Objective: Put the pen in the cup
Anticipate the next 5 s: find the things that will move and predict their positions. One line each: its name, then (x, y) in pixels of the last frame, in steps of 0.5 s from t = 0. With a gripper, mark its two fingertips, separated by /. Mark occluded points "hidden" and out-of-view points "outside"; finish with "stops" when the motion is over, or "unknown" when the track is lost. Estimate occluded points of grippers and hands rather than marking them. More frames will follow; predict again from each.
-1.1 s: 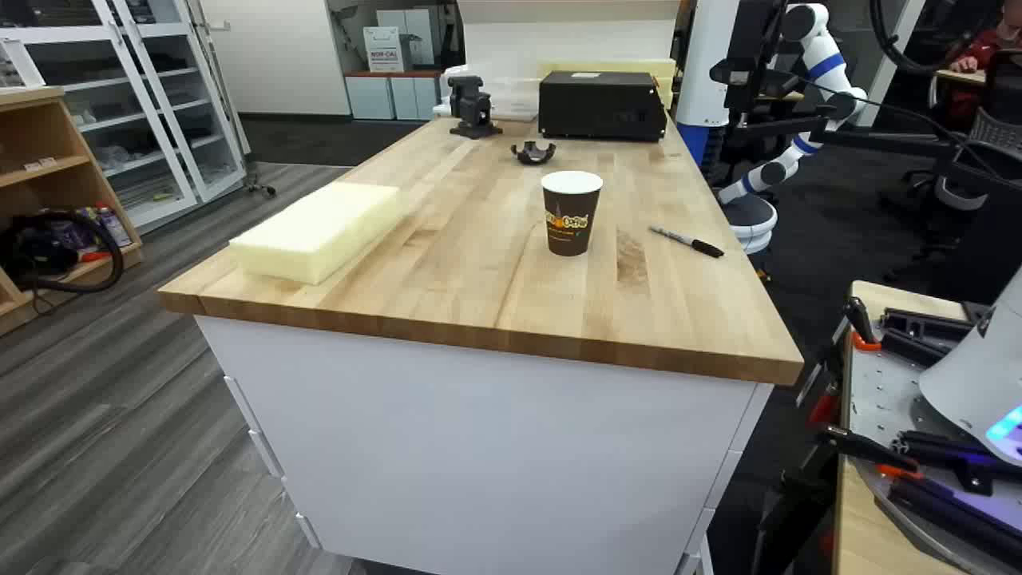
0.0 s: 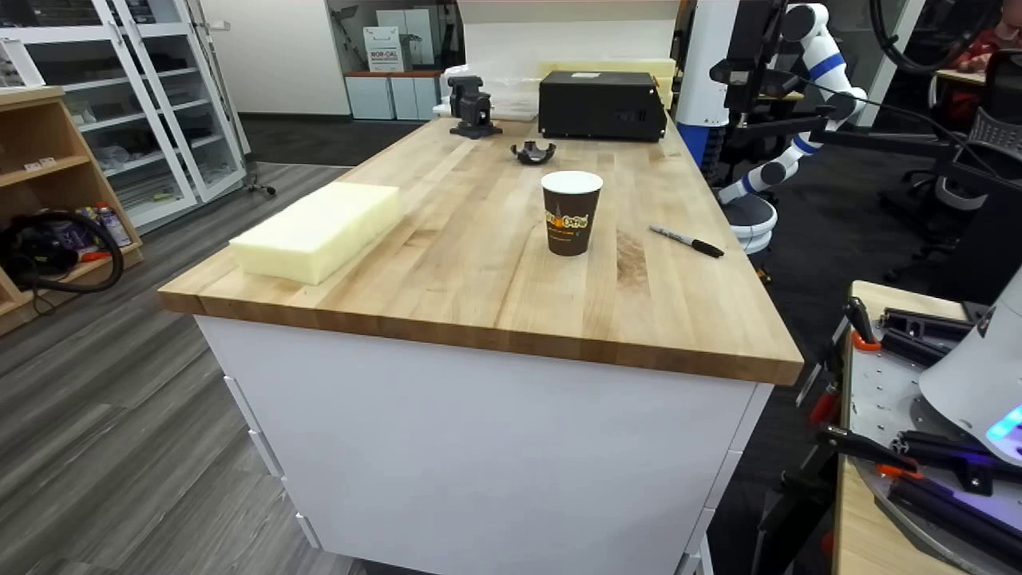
black and grey marker pen: (687, 241) (687, 241) (687, 241) (687, 241) (687, 241) (687, 241) (687, 241) (687, 241) (689, 241) (697, 237) (709, 213)
gripper: (747, 97)/(734, 107) (746, 102)/(730, 111) (721, 142)/(694, 138) (706, 188)/(674, 187) (698, 201)/(666, 202) (698, 215)/(665, 218) (698, 225)/(667, 232) (698, 236)/(675, 246) (687, 236)/(678, 240) (690, 238)/(685, 240) (708, 214)/(703, 216)

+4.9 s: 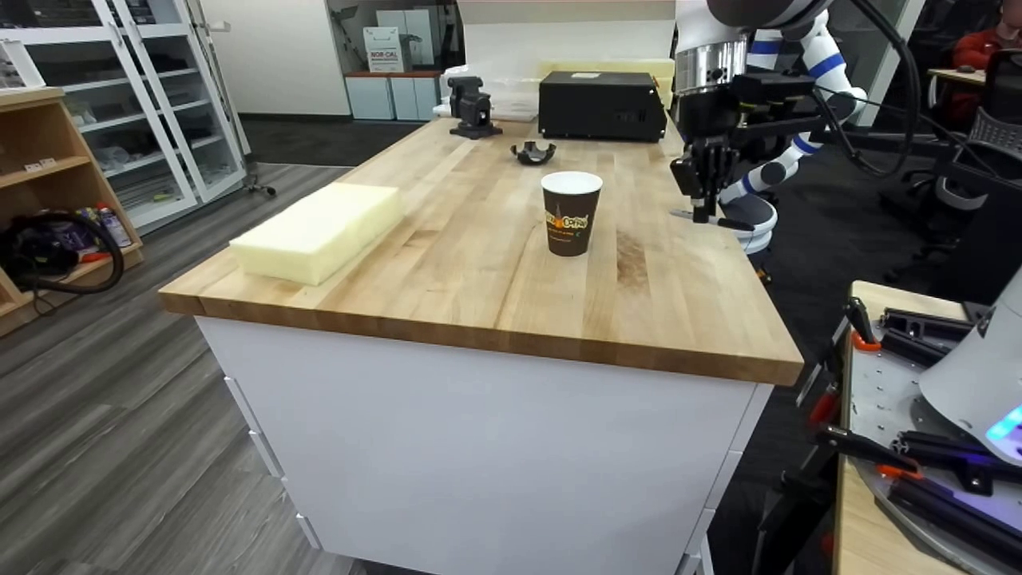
black and grey marker pen: (712, 220) (687, 165) (626, 144) (563, 125) (530, 114) (524, 121) (527, 129) (536, 133) (541, 135) (543, 140) (547, 181)
gripper: (706, 220)/(701, 221) (685, 168)/(681, 169) (624, 126)/(619, 127) (546, 119)/(542, 120) (525, 113)/(520, 114) (517, 117)/(512, 117) (524, 127)/(519, 128) (532, 125)/(527, 126) (532, 129)/(527, 130) (534, 129)/(529, 130) (545, 126)/(531, 130)

